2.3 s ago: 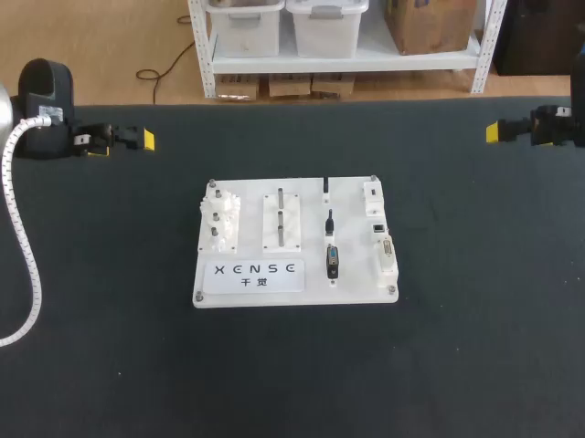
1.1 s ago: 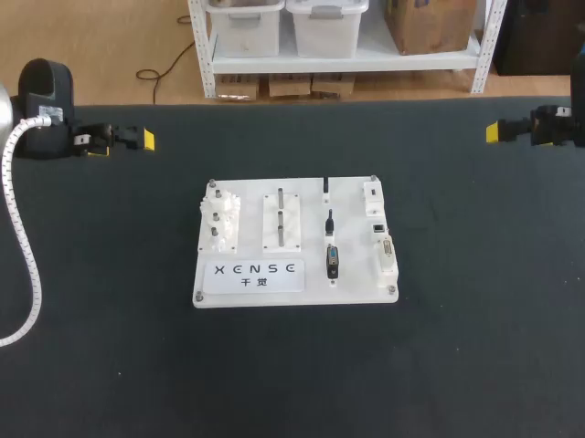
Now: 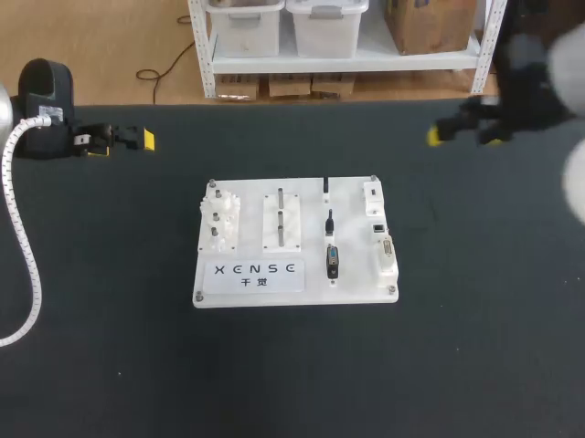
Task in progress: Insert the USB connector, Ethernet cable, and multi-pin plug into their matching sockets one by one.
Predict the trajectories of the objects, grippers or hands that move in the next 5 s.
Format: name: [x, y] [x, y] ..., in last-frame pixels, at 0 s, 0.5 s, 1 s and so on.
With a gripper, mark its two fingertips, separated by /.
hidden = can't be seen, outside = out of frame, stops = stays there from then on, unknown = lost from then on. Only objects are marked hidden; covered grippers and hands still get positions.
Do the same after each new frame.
robot's right gripper: [437, 141]/[482, 141] [342, 156]/[394, 152] [312, 183]/[364, 177] [300, 186]/[350, 181] [297, 184]/[348, 179] [297, 184]/[348, 180] [304, 190]/[355, 190] [298, 186]/[349, 186] [306, 188]/[341, 188] [318, 188]/[331, 188] [324, 186]/[329, 186]

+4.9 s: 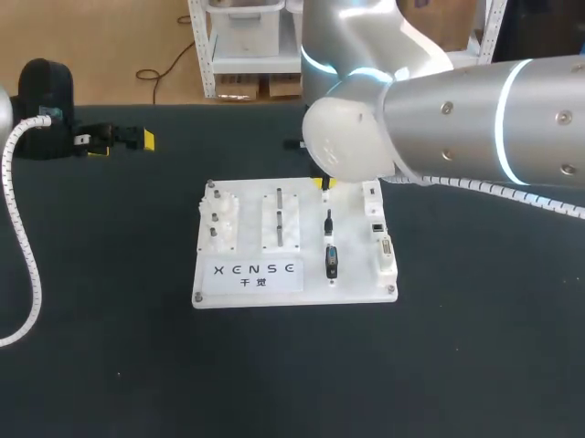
small black USB connector: [325, 184] [334, 179] [356, 176] [373, 180] [375, 183] stops
robot's right gripper: [324, 186]/[329, 185] [328, 181]/[333, 180] [355, 178]/[361, 178] [373, 183]/[378, 183] [375, 186]/[381, 186] [372, 185]/[377, 185] [373, 185]/[379, 185] [374, 189]/[380, 189] [376, 190]/[381, 190] [344, 169]/[380, 169] [319, 202]/[374, 201]

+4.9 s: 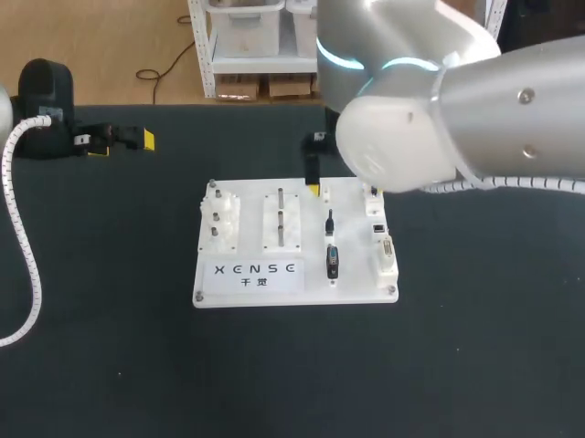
black Ethernet plug: [329, 224] [329, 224] [329, 224] [329, 224] [329, 224] [329, 223] [330, 220] [334, 215] [352, 208] [373, 210] [377, 213]
robot's right gripper: [322, 194]/[377, 193] [314, 224]/[368, 221] [319, 233]/[364, 229] [328, 235]/[353, 232] [325, 234]/[349, 232] [326, 230]/[347, 229] [329, 228]/[338, 228] [330, 221]/[338, 220] [349, 213]/[358, 212] [371, 215]/[380, 215] [378, 219]/[386, 220]

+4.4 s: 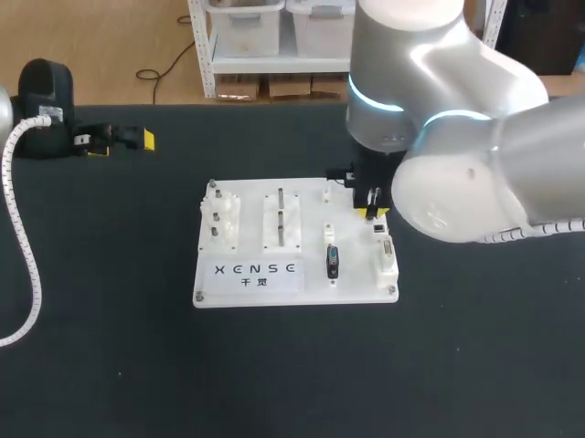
black Ethernet plug: [372, 210] [376, 212] [380, 215] stops
robot's right gripper: [368, 214]/[377, 214] [377, 219]/[386, 219] [380, 220]/[388, 220] [379, 221]/[388, 221] stops

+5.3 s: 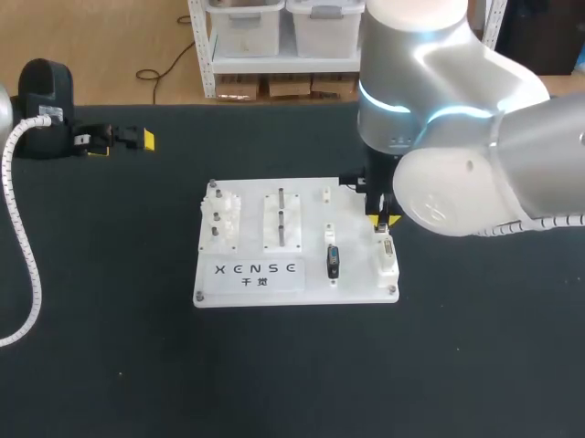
robot's right gripper: [381, 222]/[389, 222] [379, 220]/[388, 220] [380, 218]/[388, 218] [378, 220]/[386, 220] [378, 221]/[387, 221] [379, 225]/[388, 225] [380, 226]/[389, 226] [357, 211]/[390, 210] [324, 231]/[381, 224] [316, 254]/[373, 245] [316, 264]/[373, 258]

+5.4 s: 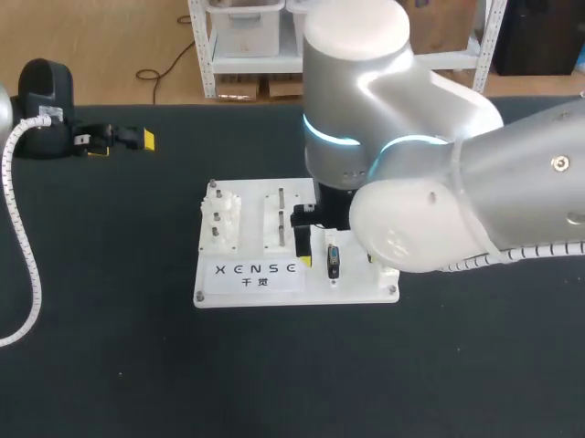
black and blue multi-pin plug: [333, 262] [333, 262] [333, 262] [333, 262] [333, 262] [333, 262] [333, 260] [337, 252] [353, 245] [378, 241] [392, 239]
robot's right gripper: [314, 263]/[371, 258] [313, 265]/[370, 260] [311, 275]/[368, 269] [319, 271]/[359, 267] [327, 268]/[351, 266] [330, 266]/[350, 265] [331, 267]/[342, 266] [331, 260]/[342, 259] [354, 239]/[365, 239] [389, 242]/[400, 242] [388, 243]/[400, 243]

